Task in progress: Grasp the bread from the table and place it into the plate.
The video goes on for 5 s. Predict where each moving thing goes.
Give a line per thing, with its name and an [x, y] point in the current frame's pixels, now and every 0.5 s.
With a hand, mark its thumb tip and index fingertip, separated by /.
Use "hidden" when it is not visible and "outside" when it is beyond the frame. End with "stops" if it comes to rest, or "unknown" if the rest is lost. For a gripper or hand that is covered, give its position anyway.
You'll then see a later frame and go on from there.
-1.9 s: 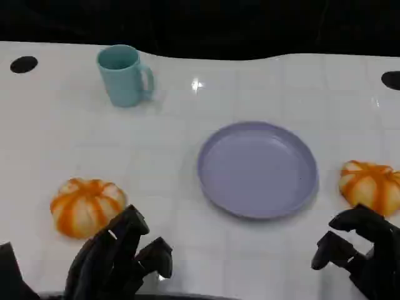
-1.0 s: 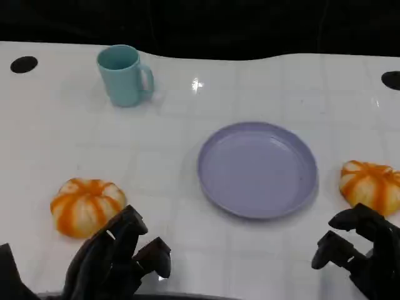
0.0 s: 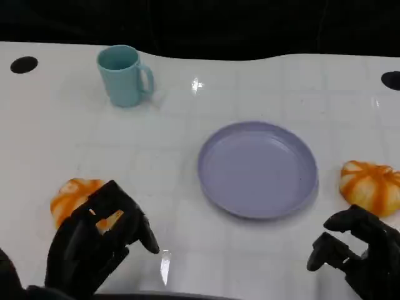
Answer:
orange striped bread bun: [88, 208] [88, 208] [88, 208] [88, 208] [88, 208] [88, 207] [89, 203] [90, 198] [97, 189] [104, 181] [136, 148]
left robot hand: [156, 252]/[144, 220] [143, 213]/[145, 204] [121, 230]/[130, 179] [102, 241]/[117, 159] [103, 231]/[115, 166] [106, 228]/[112, 180] [107, 221]/[112, 178] [110, 214]/[113, 176] [117, 207]/[118, 172] [124, 199]/[123, 168] [156, 167]/[154, 135]

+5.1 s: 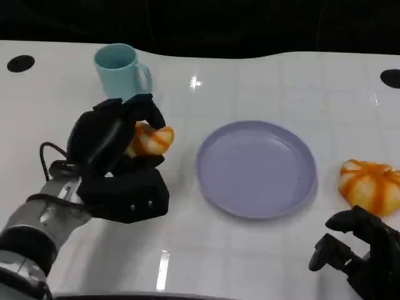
orange striped bread bun: [143, 141] [176, 126] [216, 133] [246, 151] [251, 168] [250, 174] [247, 178] stops
left robot hand: [164, 159]/[162, 127] [193, 146]/[195, 112] [231, 154]/[238, 122] [256, 171]/[268, 140] [260, 186]/[275, 152] [261, 193]/[279, 152] [260, 184]/[281, 125] [253, 159]/[265, 104] [225, 153]/[224, 105] [186, 185]/[169, 142] [162, 234]/[136, 192]

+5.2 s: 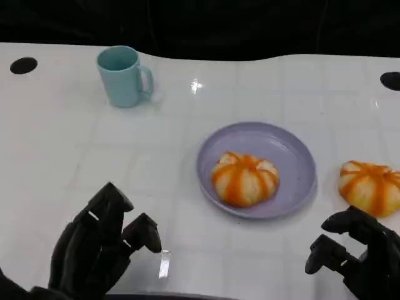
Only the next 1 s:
left robot hand: [158, 251]/[131, 209] [161, 262]/[136, 218] [162, 269]/[141, 223]

